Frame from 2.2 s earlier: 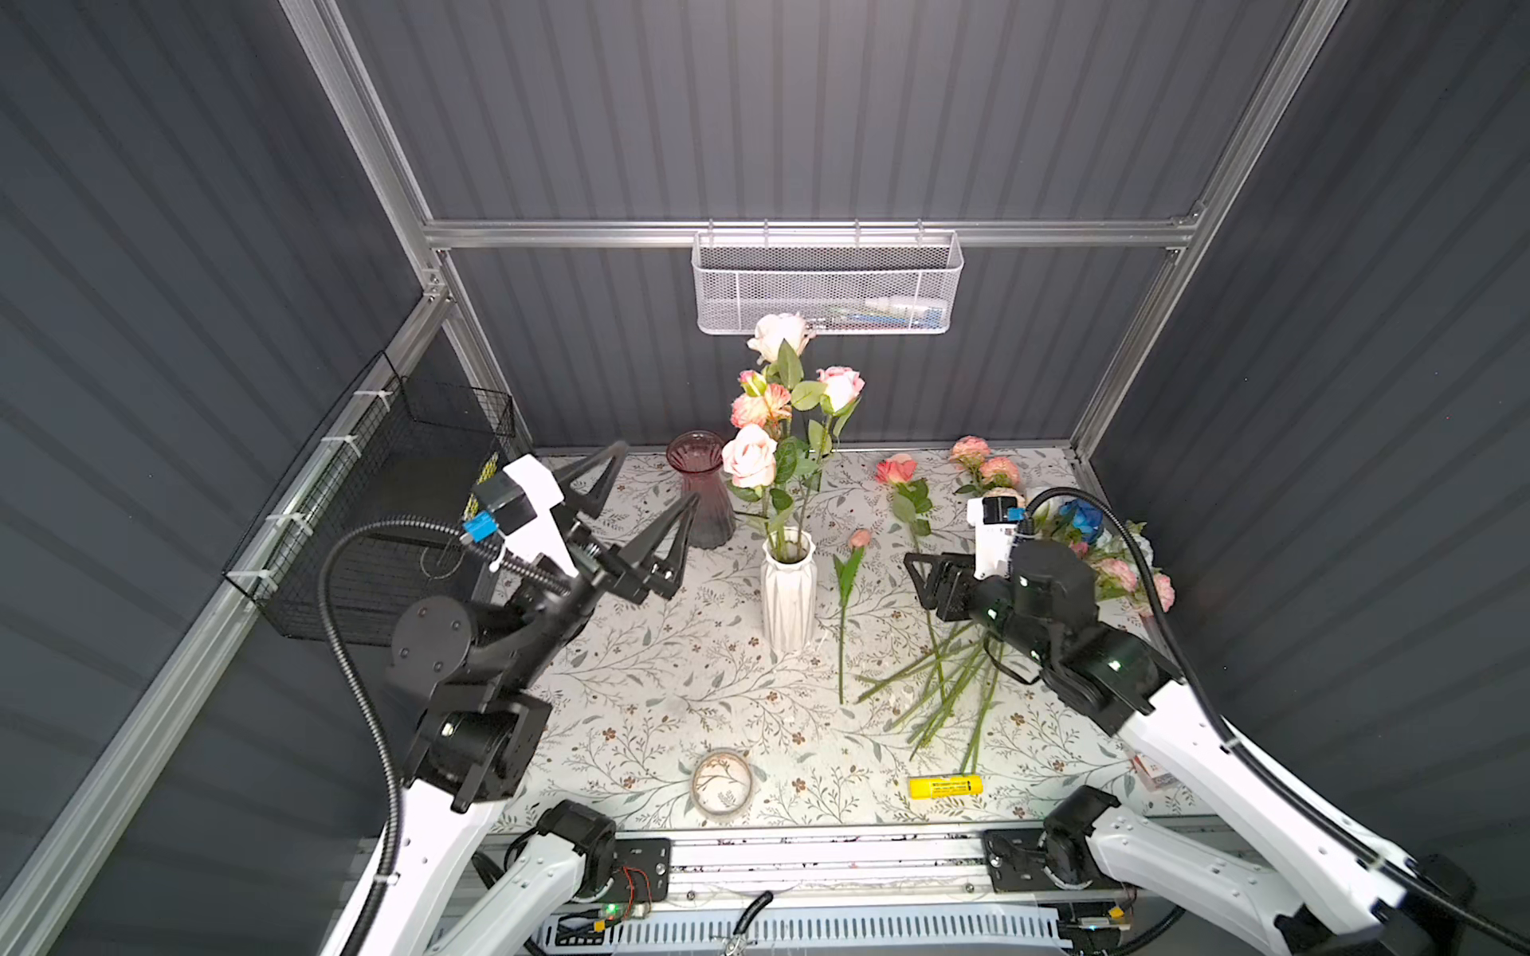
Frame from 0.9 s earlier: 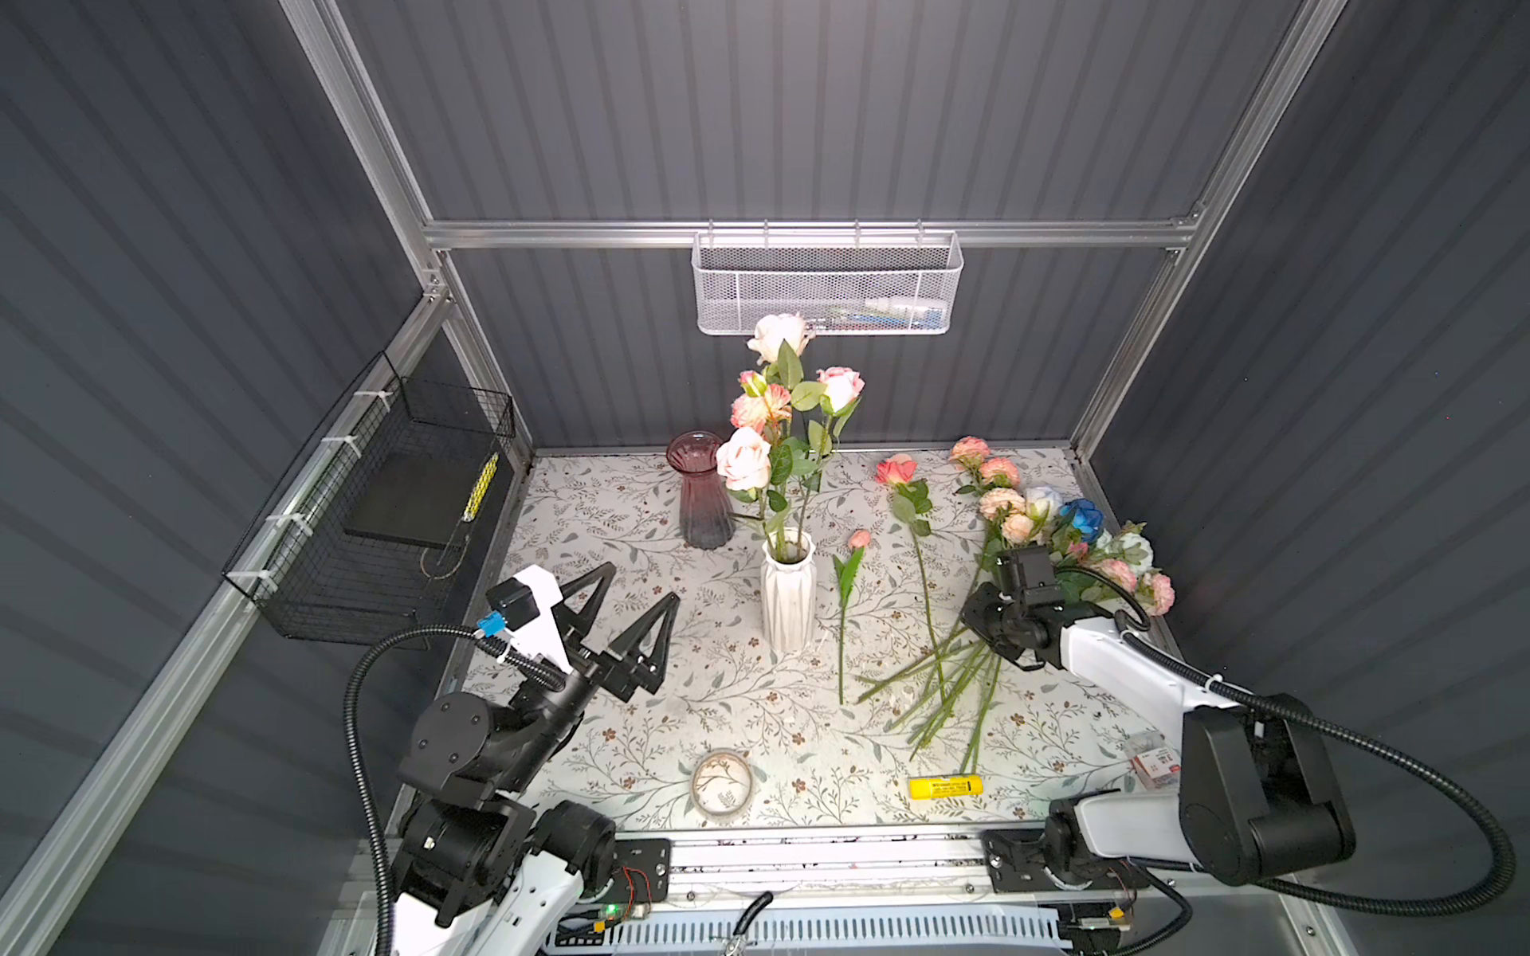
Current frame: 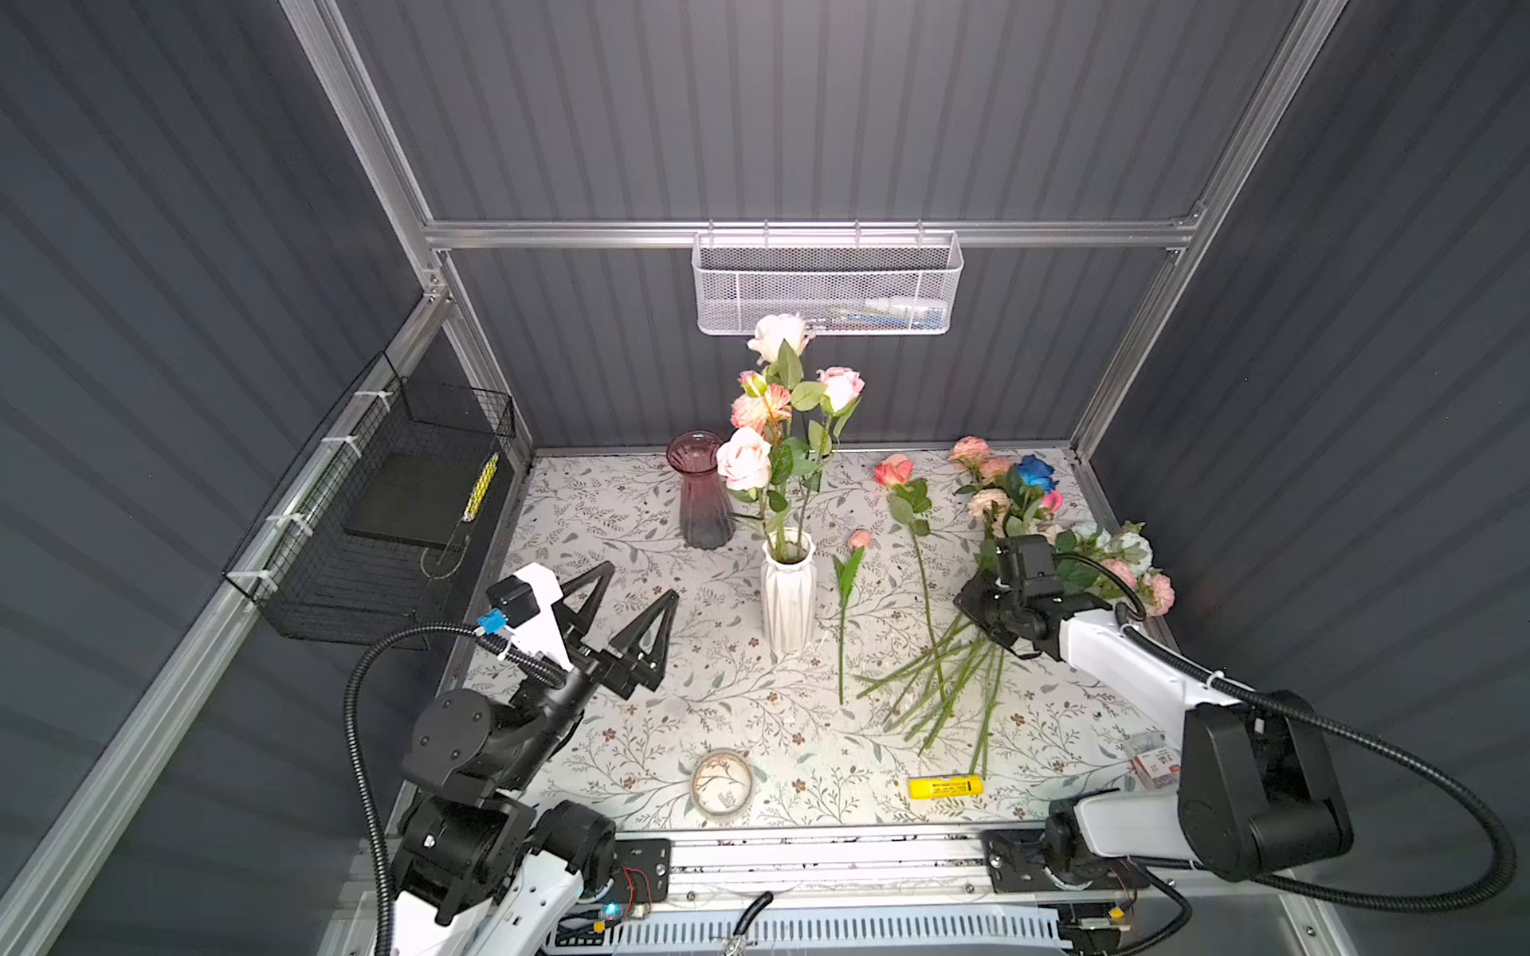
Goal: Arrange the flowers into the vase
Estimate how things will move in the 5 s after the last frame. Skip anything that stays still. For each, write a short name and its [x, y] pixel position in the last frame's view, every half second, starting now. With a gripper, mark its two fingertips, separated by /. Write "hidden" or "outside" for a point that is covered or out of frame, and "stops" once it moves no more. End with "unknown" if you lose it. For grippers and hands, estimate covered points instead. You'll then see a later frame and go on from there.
blue rose: [990, 569] [997, 504] [971, 500] [938, 516] [967, 525] [952, 550] [952, 550] [968, 486] [951, 373] [873, 290] [781, 303]
bright pink rose: [994, 595] [1004, 586] [1001, 509] [985, 555] [964, 583] [940, 588] stops
left gripper: [612, 562]/[677, 590] [624, 552]/[688, 590] [656, 547]/[711, 596] [660, 547]/[714, 597] [660, 547]/[712, 595] [660, 548]/[713, 596] [662, 550]/[715, 597] [668, 548]/[719, 599] [692, 543]/[732, 610] [685, 546]/[724, 621] [682, 549]/[724, 621]
right gripper: [956, 600]/[963, 595] [954, 550]/[961, 547] [954, 542]/[962, 539] [955, 565]/[963, 561] [958, 568]/[970, 558] [948, 564]/[965, 552] [937, 574]/[952, 571] [952, 555]/[959, 551] [928, 517]/[935, 512] [851, 461]/[858, 456] [803, 449]/[810, 445]

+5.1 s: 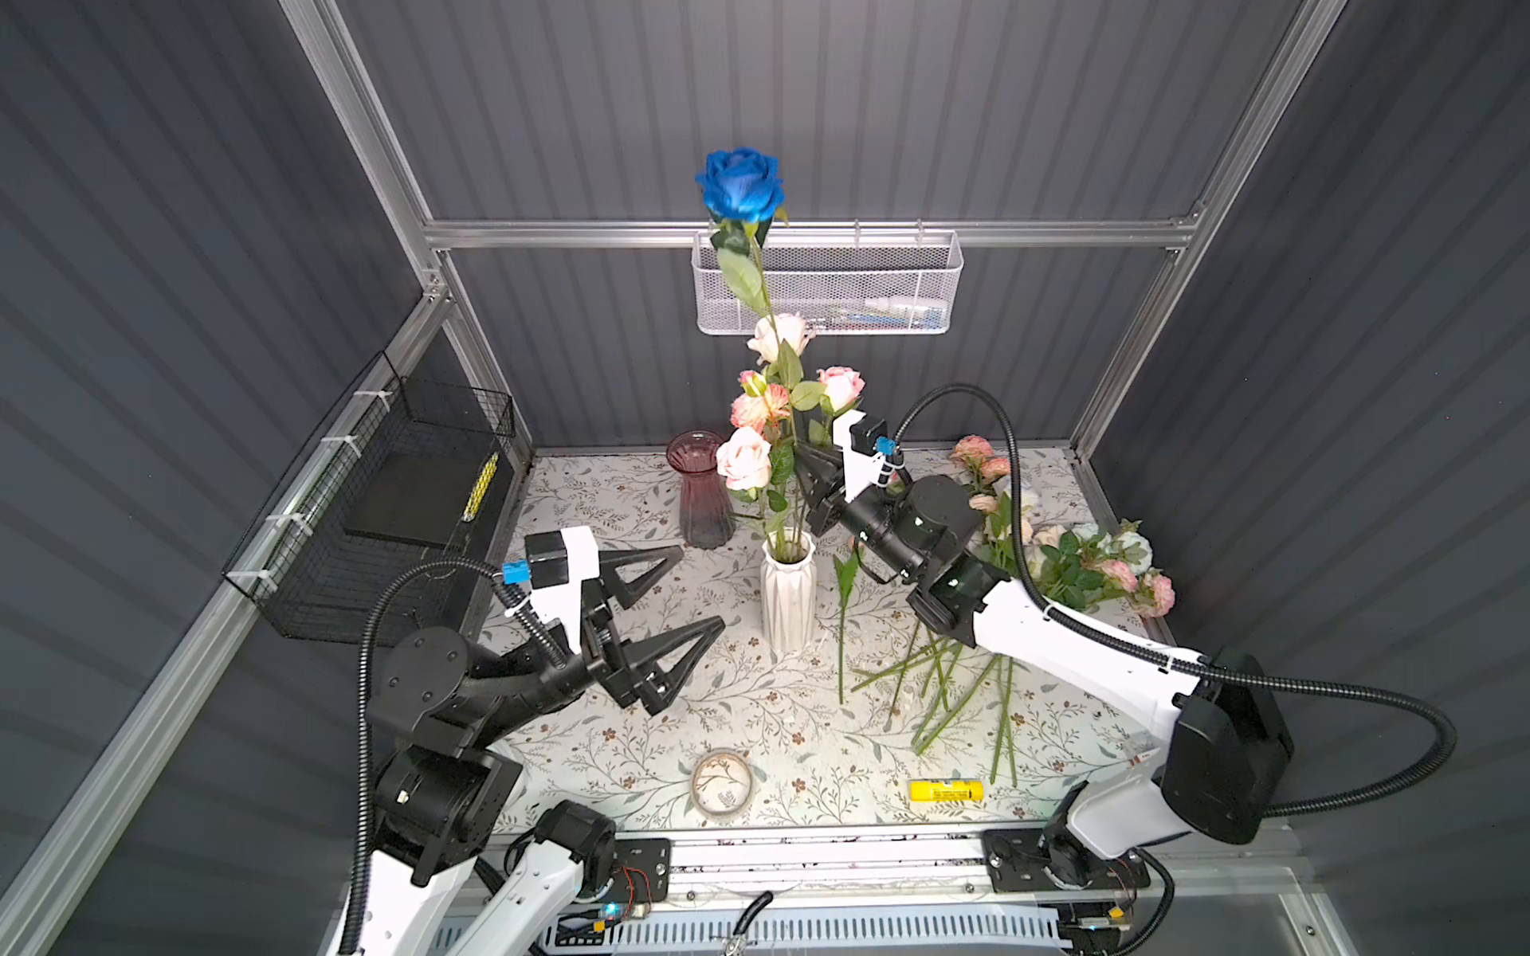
blue rose: [763, 306] [756, 447] stops
bright pink rose: [940, 588] [940, 588] [940, 588] [940, 588] [933, 587] [934, 569] [949, 500] [908, 397] [839, 352] [805, 406] [815, 471]
right gripper: [794, 447]/[801, 442] [820, 519]/[856, 492] [904, 547]/[930, 545] [916, 581]/[935, 574] [914, 578]/[928, 574] [920, 566]/[929, 563] [934, 523]/[941, 520] [886, 448]/[894, 443] [819, 400]/[829, 395] [815, 444]/[834, 433] [865, 526]/[906, 500]

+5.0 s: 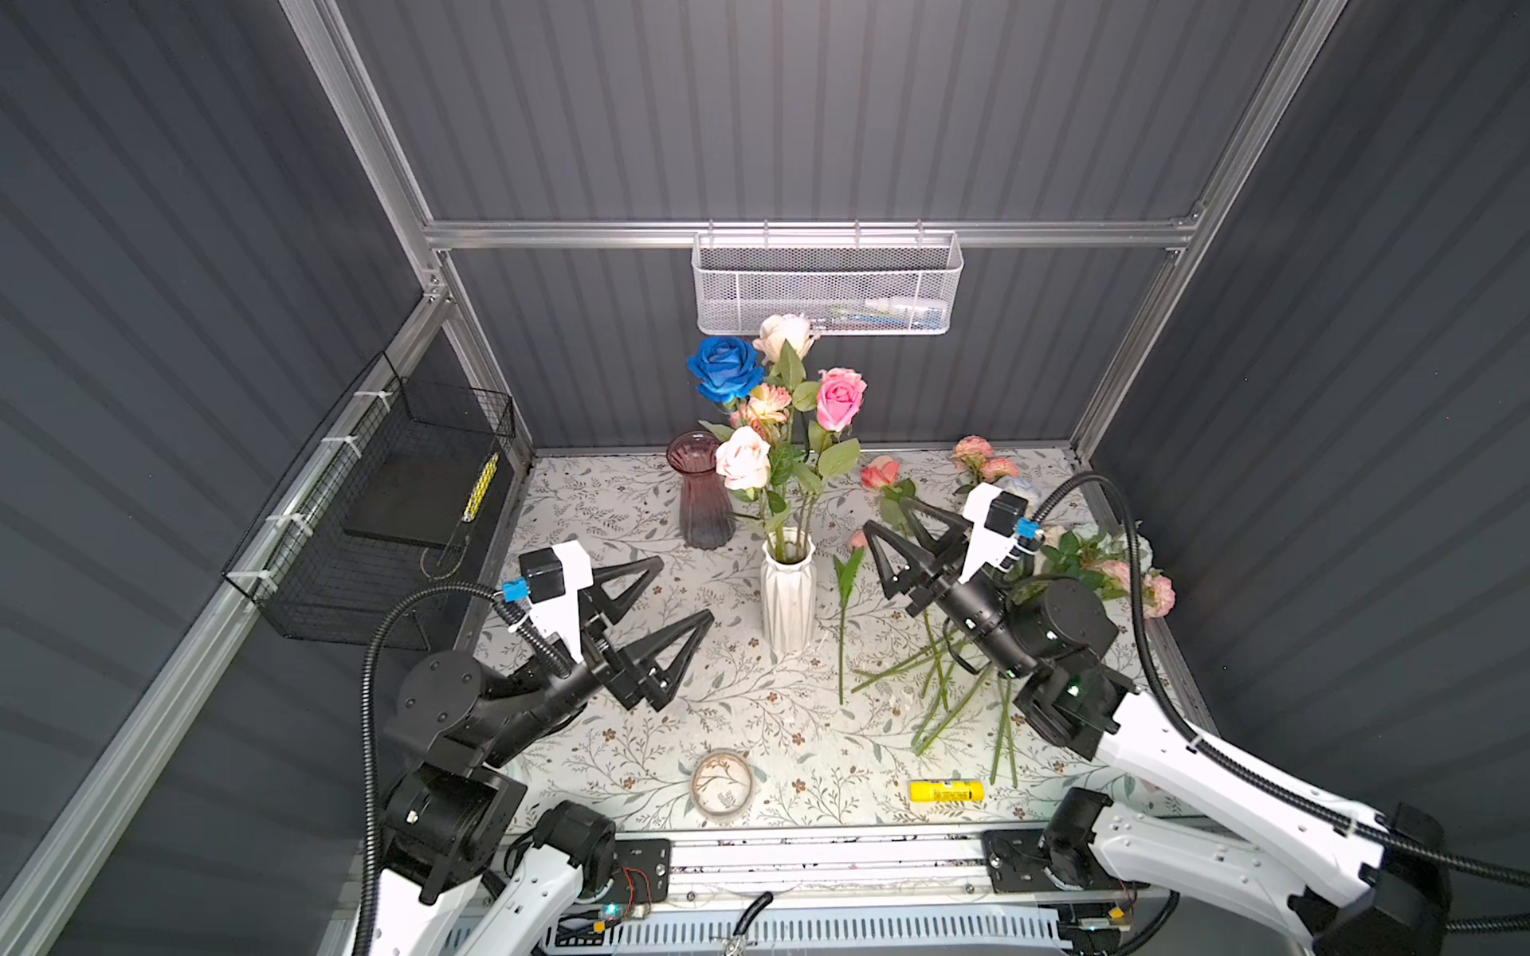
white rose: [980, 588] [980, 588] [980, 588] [980, 588] [983, 560] [983, 489] [980, 390] [892, 325] [818, 413] [801, 469] [801, 468]
right gripper: [865, 526]/[906, 500] [909, 566]/[936, 547] [948, 588]/[965, 577] [963, 593]/[975, 587] [966, 566]/[974, 561] [956, 517]/[963, 513] [925, 464]/[932, 459] [844, 396]/[854, 391] [799, 442]/[823, 423] [849, 516]/[888, 488] [927, 542]/[954, 532]

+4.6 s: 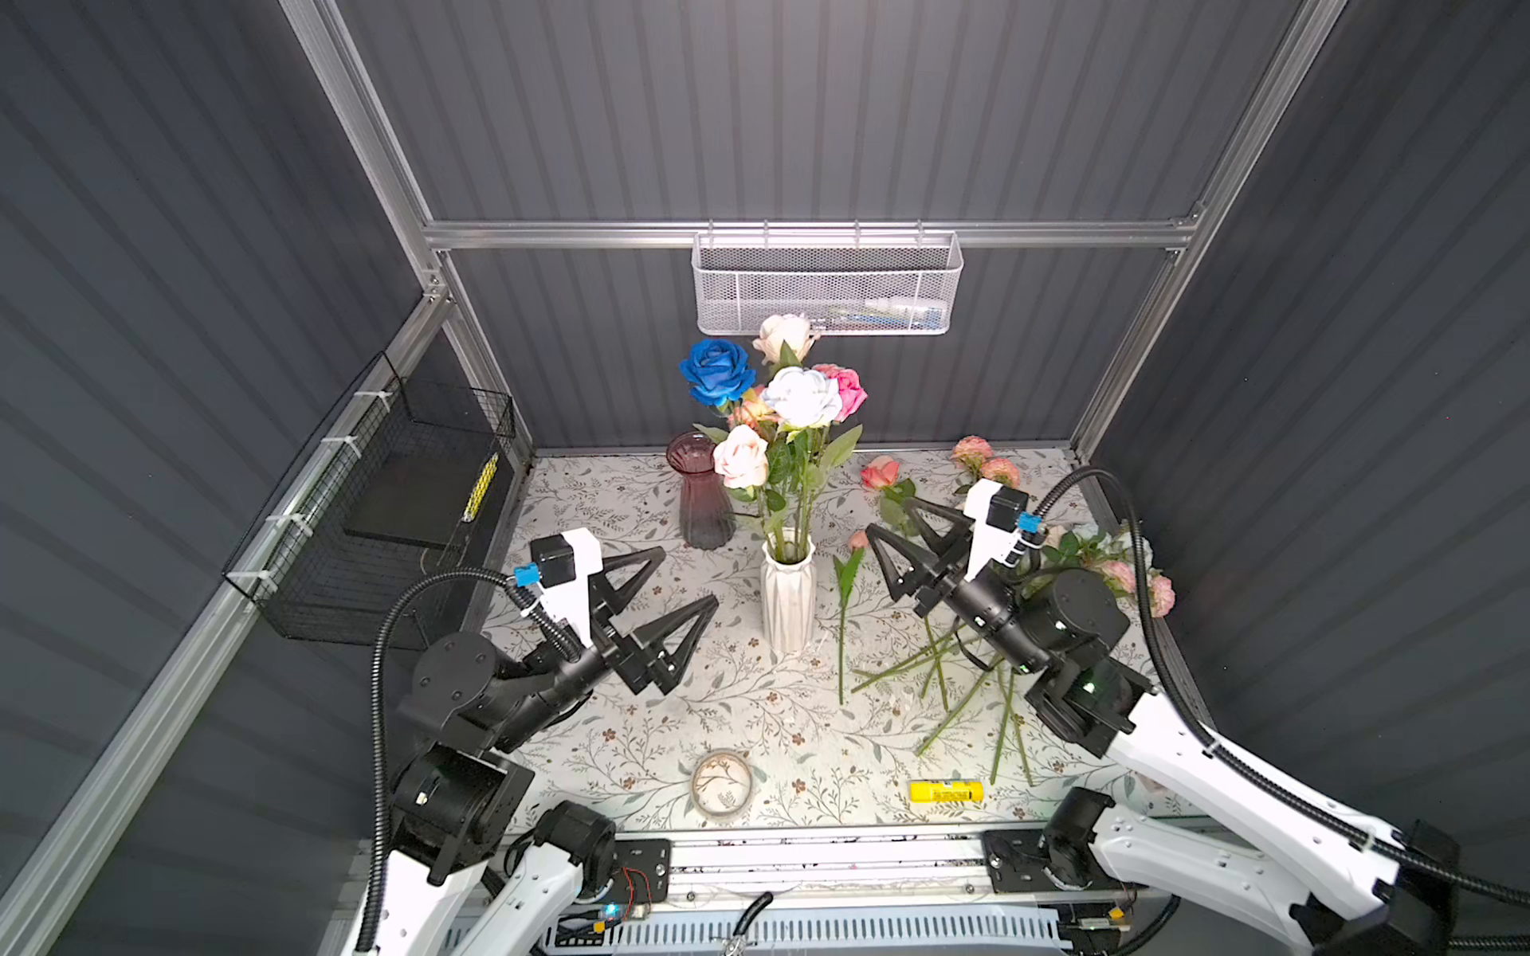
cream multi-bloom flower stem: [997, 607] [997, 607] [997, 607] [997, 607] [998, 586] [1002, 483] [980, 421] [939, 385] [898, 349] [922, 312] [900, 322]
right gripper: [868, 528]/[909, 500] [942, 545]/[966, 540] [963, 571]/[980, 562] [963, 570]/[977, 566] [966, 554]/[977, 554] [978, 481]/[988, 477] [955, 439]/[965, 434] [910, 417]/[919, 413] [864, 396]/[874, 391] [879, 381]/[885, 368] [860, 383]/[866, 373]

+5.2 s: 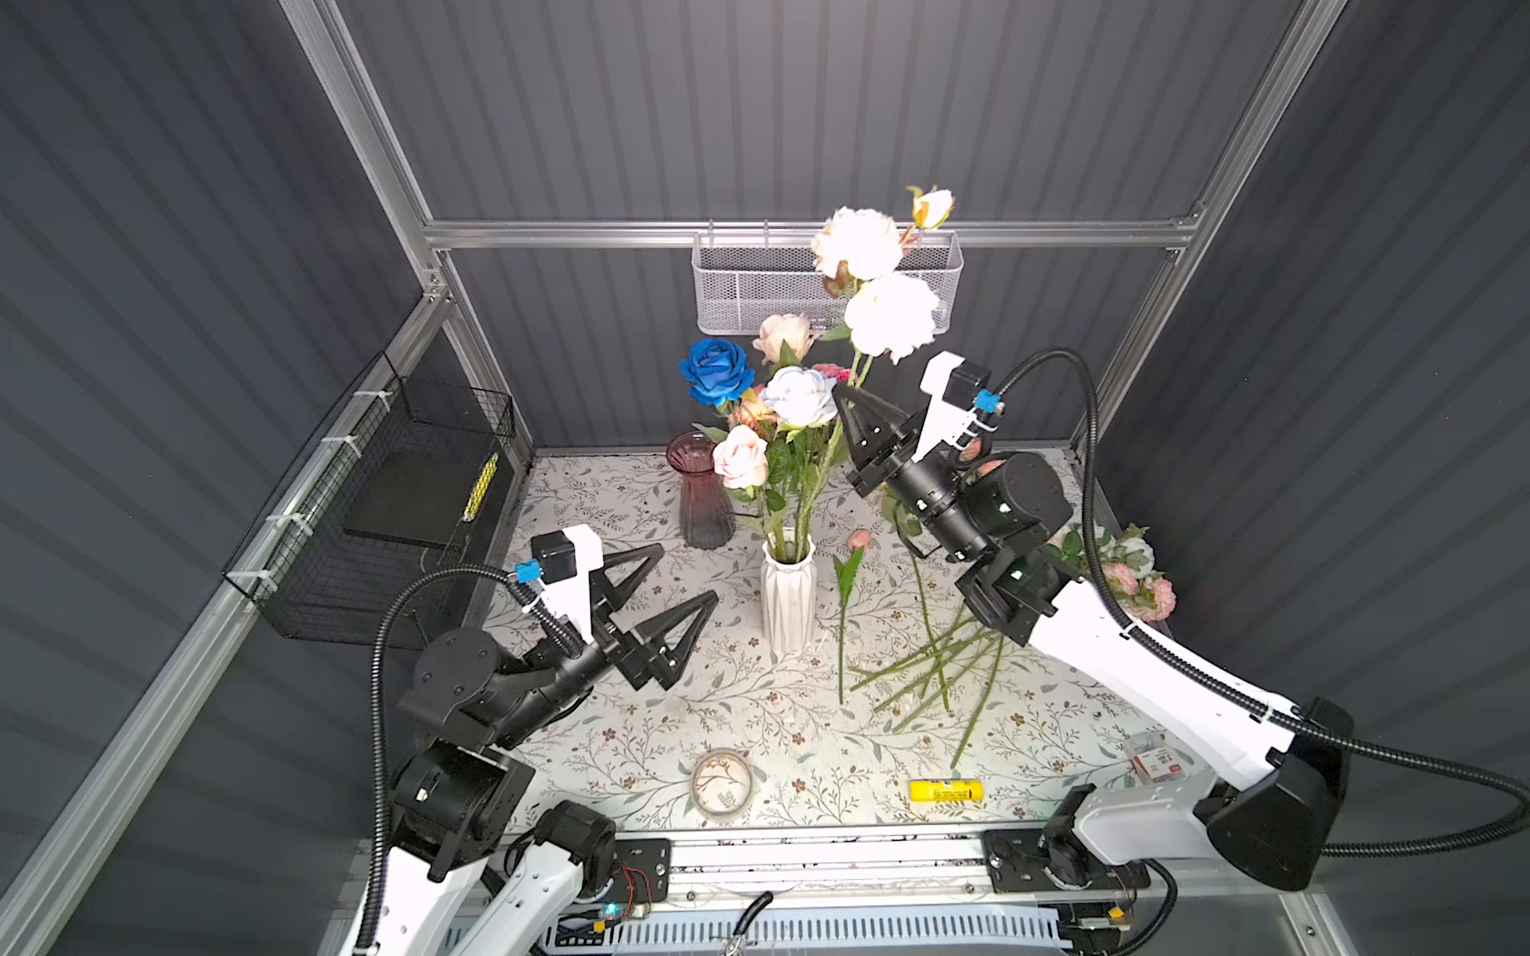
blue rose: [748, 449] [743, 456] [721, 480] [711, 490] [710, 490] [710, 490] [714, 483] [719, 475] [730, 416] [739, 373] [739, 373]
bright pink rose: [815, 466] [813, 466] [787, 466] [777, 466] [777, 466] [777, 466] [781, 462] [786, 457] [797, 412] [806, 376] [806, 373]
white rose: [801, 468] [787, 464] [769, 467] [763, 468] [763, 468] [763, 468] [766, 465] [771, 460] [783, 413] [791, 376] [791, 373]
cream multi-bloom flower stem: [868, 339] [822, 445] [817, 460] [817, 466] [818, 466] [818, 466] [826, 462] [837, 457] [846, 413] [851, 378] [849, 374]
white ribbed vase: [789, 597] [789, 602] [780, 604] [777, 605] [777, 605] [777, 605] [778, 602] [779, 598] [786, 546] [791, 504] [789, 496]
left gripper: [662, 547]/[715, 593] [667, 552]/[720, 595] [674, 554]/[723, 575] [671, 556]/[724, 565] [669, 566]/[711, 566] [704, 544]/[727, 551] [712, 533]/[732, 538] [712, 527]/[734, 526] [701, 539]/[724, 540] [693, 550]/[718, 552] [693, 550]/[719, 552]
right gripper: [832, 387]/[841, 382] [808, 488]/[818, 483] [796, 513]/[809, 507] [789, 541]/[824, 518] [772, 589]/[812, 555] [750, 581]/[793, 554] [748, 569]/[789, 547] [750, 561]/[789, 541] [757, 505]/[796, 490] [763, 461]/[802, 451] [763, 455]/[805, 448]

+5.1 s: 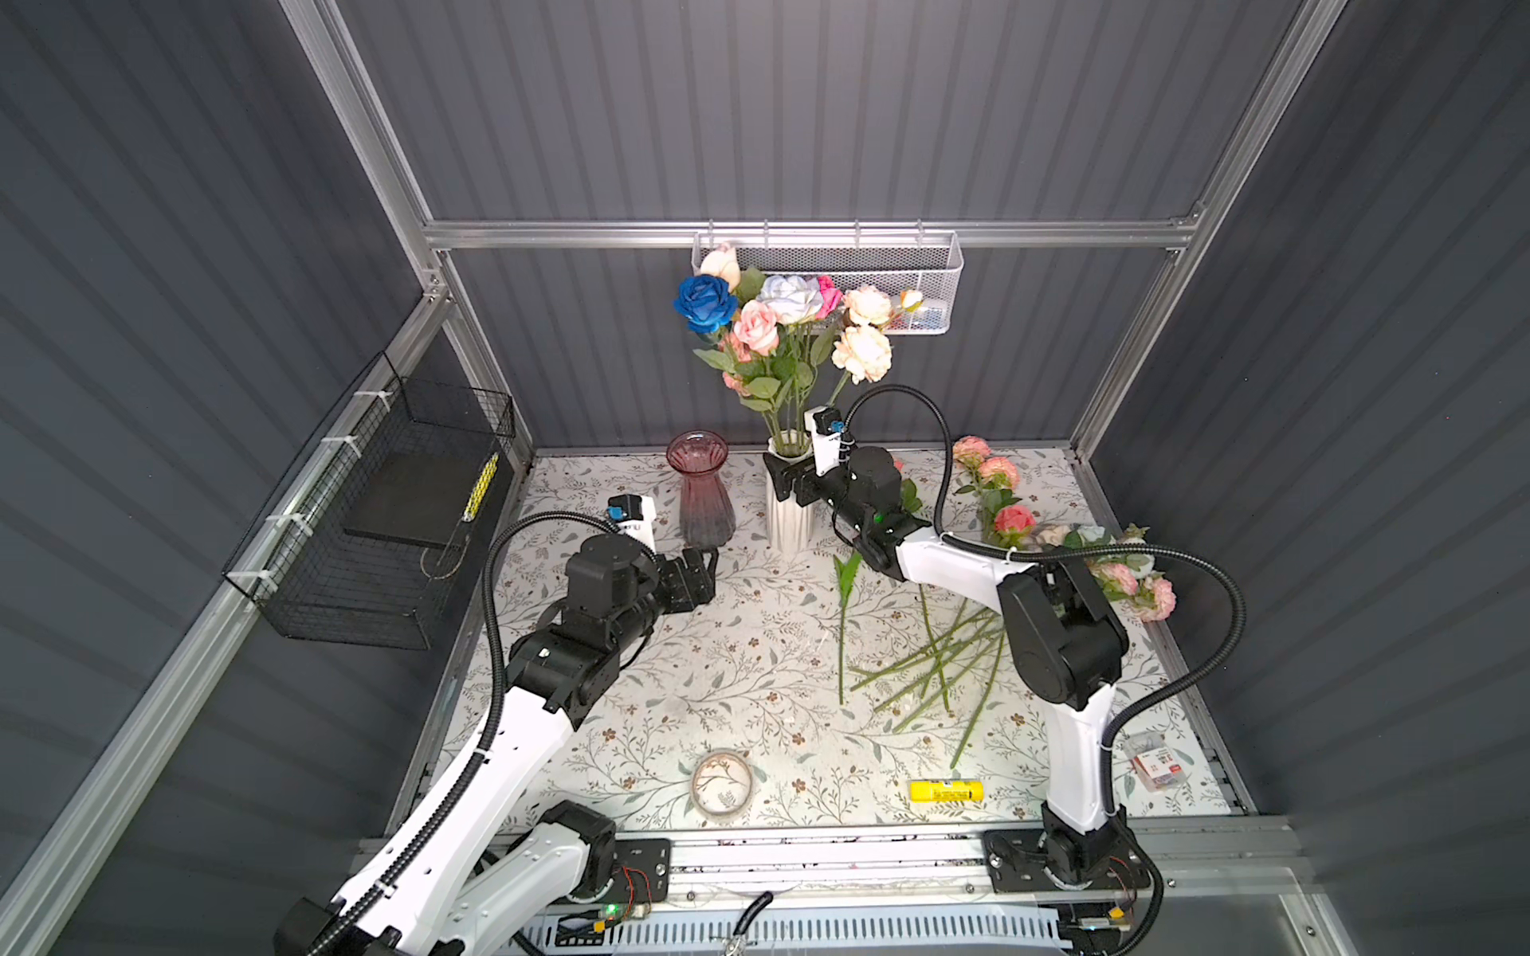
dark red glass vase: [700, 490] [700, 490] [700, 490] [701, 493] [711, 542] [755, 589] [783, 619] [794, 631] stops
left gripper: [693, 550]/[720, 552] [672, 502]/[691, 510] [676, 444]/[688, 454] [672, 445]/[682, 453] [682, 491]/[692, 500] [726, 534]/[734, 543] [761, 557]/[772, 567] [740, 557]/[770, 567] [685, 544]/[743, 554] [671, 571]/[731, 581] [660, 574]/[722, 583]
right gripper: [763, 454]/[806, 447] [796, 498]/[837, 497] [825, 517]/[876, 498] [835, 533]/[885, 512] [852, 535]/[900, 522] [869, 538]/[914, 530] [889, 540]/[924, 536] [893, 549]/[921, 544] [888, 561]/[911, 554] [899, 545]/[920, 542] [894, 543]/[913, 540]

